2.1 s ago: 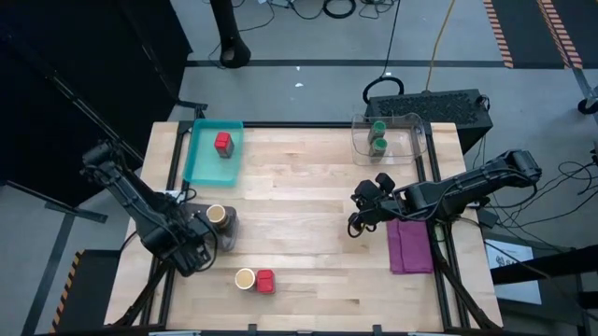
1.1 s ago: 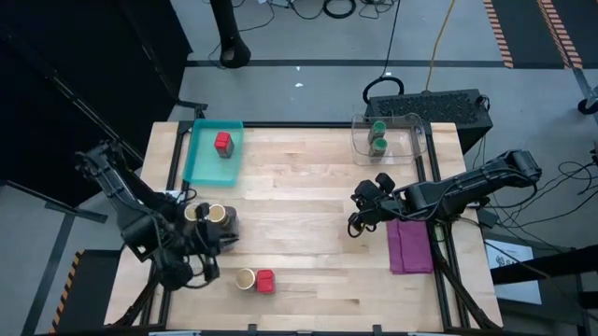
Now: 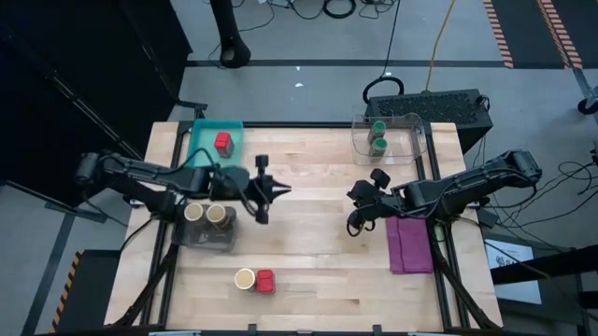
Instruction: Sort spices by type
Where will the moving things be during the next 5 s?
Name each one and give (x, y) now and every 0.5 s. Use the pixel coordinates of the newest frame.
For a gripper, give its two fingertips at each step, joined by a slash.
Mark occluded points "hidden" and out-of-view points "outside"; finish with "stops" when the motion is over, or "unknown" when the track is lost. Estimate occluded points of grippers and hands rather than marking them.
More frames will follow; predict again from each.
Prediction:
red-capped spice jar: (265, 281) (265, 281) (265, 281) (265, 281) (265, 281) (265, 281) (265, 281) (265, 280) (267, 271) (273, 248) (274, 238)
robot's left gripper: (291, 186)/(291, 189) (278, 190)/(278, 192) (251, 207)/(251, 210) (250, 213)/(250, 216) stops
robot's right gripper: (348, 194)/(348, 194) (317, 224)/(317, 224) (288, 235)/(288, 235) (282, 245)/(282, 245) (274, 254)/(274, 254) (267, 278)/(267, 278) (265, 281)/(265, 281) (266, 279)/(266, 279) (268, 269)/(268, 269) (276, 238)/(276, 238) (289, 233)/(289, 233)

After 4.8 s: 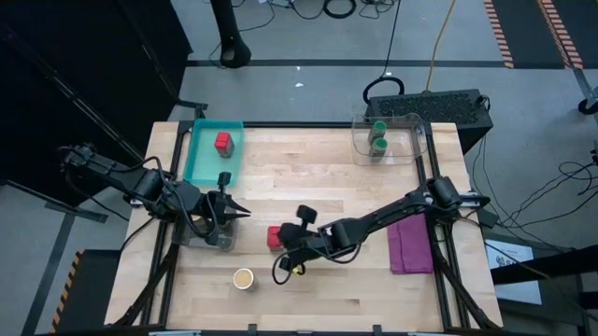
robot's left gripper: (251, 212)/(250, 215) (251, 212)/(250, 215) (255, 213)/(255, 216) (254, 234)/(254, 234) (261, 242)/(263, 244) (266, 233)/(276, 243) (259, 225)/(271, 235) (262, 224)/(274, 234) (265, 225)/(277, 235) (266, 226)/(278, 237) (264, 230)/(277, 240)
robot's right gripper: (278, 232)/(278, 232) (280, 245)/(280, 245) (297, 240)/(297, 240) (335, 211)/(335, 211) (350, 213)/(350, 213) (358, 211)/(358, 211) stops

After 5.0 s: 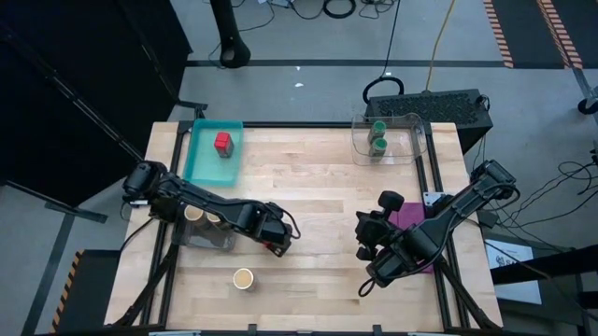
red-capped spice jar: (272, 238) (272, 238) (270, 235) (251, 181) (219, 155) (213, 161) (217, 164) stops
robot's left gripper: (264, 230)/(277, 240) (266, 232)/(277, 243) (265, 232)/(273, 241) (245, 167)/(254, 176) (210, 150)/(221, 155) (207, 160)/(218, 163) (212, 164)/(222, 167) (213, 162)/(223, 165) (213, 165)/(224, 168) (212, 163)/(223, 166) (209, 161)/(223, 165)

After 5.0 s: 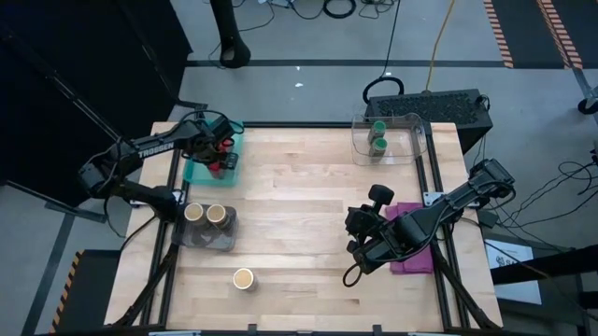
robot's left gripper: (209, 161)/(223, 165) (212, 163)/(225, 167) (211, 151)/(224, 159) (240, 179)/(243, 194) (254, 236)/(252, 255) (238, 278)/(234, 298) (242, 273)/(239, 293) (244, 268)/(241, 288) (245, 270)/(241, 290) (245, 268)/(241, 293) (249, 270)/(246, 298)
robot's right gripper: (350, 207)/(350, 207) (350, 207)/(350, 207) (349, 204)/(349, 204) (334, 225)/(334, 225) (321, 254)/(321, 254) (321, 237)/(321, 237) stops

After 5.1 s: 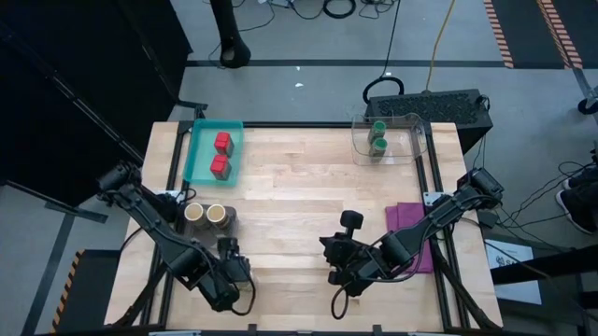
round jar with cream lid: (245, 279) (245, 279) (245, 279) (245, 279) (243, 278) (235, 272) (214, 252) (201, 240) (200, 238) stops
robot's left gripper: (244, 262)/(241, 289) (245, 265)/(242, 291) (245, 264)/(240, 290) (247, 270)/(241, 297) (250, 271)/(244, 296) (246, 274)/(242, 294) (209, 238)/(214, 258) (201, 232)/(209, 249) (196, 228)/(205, 244) (196, 225)/(206, 240) (194, 223)/(207, 241)

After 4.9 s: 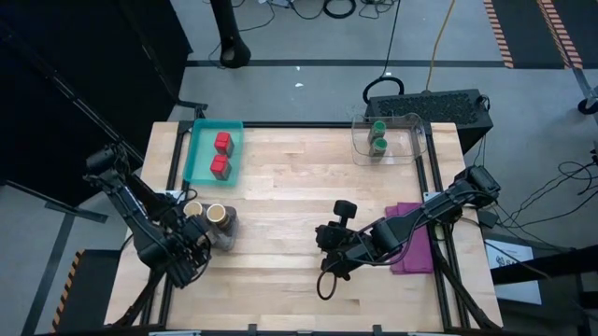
robot's left gripper: (194, 222)/(207, 241) (195, 232)/(205, 254) (227, 264)/(226, 289) (229, 278)/(228, 279) (233, 257)/(233, 257) (229, 259)/(229, 259) (231, 251)/(231, 251) (226, 256)/(226, 256) (231, 244)/(231, 244) (266, 273)/(266, 273) (288, 209)/(288, 209)
robot's right gripper: (317, 228)/(317, 228) (317, 228)/(317, 227) (317, 228)/(317, 228) (317, 228)/(317, 228) (317, 228)/(317, 228) (317, 228)/(317, 228) (317, 228)/(317, 228) (317, 228)/(317, 228) (317, 228)/(317, 228) (292, 249)/(292, 249) (297, 215)/(297, 215)

